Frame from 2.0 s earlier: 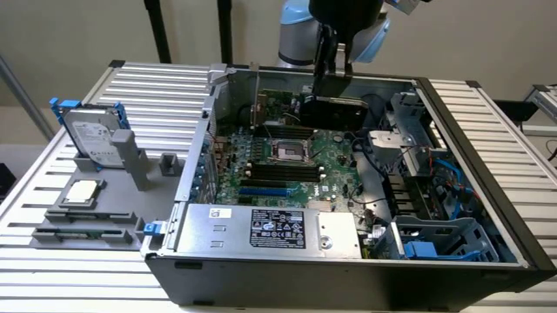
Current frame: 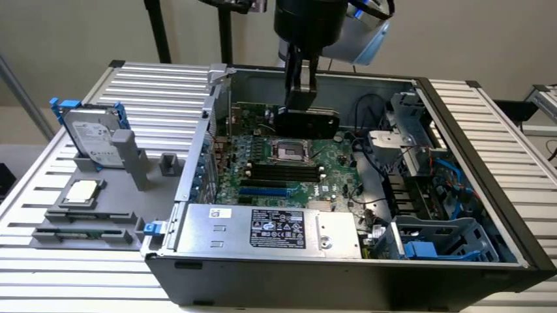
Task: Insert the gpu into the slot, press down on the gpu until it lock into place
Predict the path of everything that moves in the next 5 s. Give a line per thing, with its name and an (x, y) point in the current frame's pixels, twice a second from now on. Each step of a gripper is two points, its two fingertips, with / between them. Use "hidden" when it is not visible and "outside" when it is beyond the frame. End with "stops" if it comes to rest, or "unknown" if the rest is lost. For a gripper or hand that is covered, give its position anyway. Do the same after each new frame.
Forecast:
graphics card with black cooler: (285, 121) (282, 128) (279, 135) (276, 142) (273, 150) (272, 154) (271, 158) (270, 162) (269, 165) (267, 168) (264, 171)
gripper: (291, 109)/(292, 116) (285, 115)/(285, 123) (283, 125)/(283, 133) (282, 132)/(282, 140) (281, 136)/(281, 144) (280, 140)/(280, 148) (279, 144)/(279, 152) (278, 148)/(278, 156) (277, 151)/(277, 159) (275, 155)/(275, 162) (274, 159)/(274, 166)

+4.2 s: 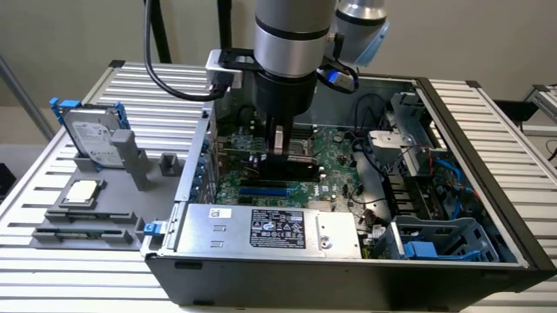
graphics card with black cooler: (269, 166) (266, 169) (264, 172) (264, 175) stops
gripper: (277, 153)/(276, 160) (274, 156)/(274, 164) (274, 160)/(274, 167) (274, 163)/(274, 171) stops

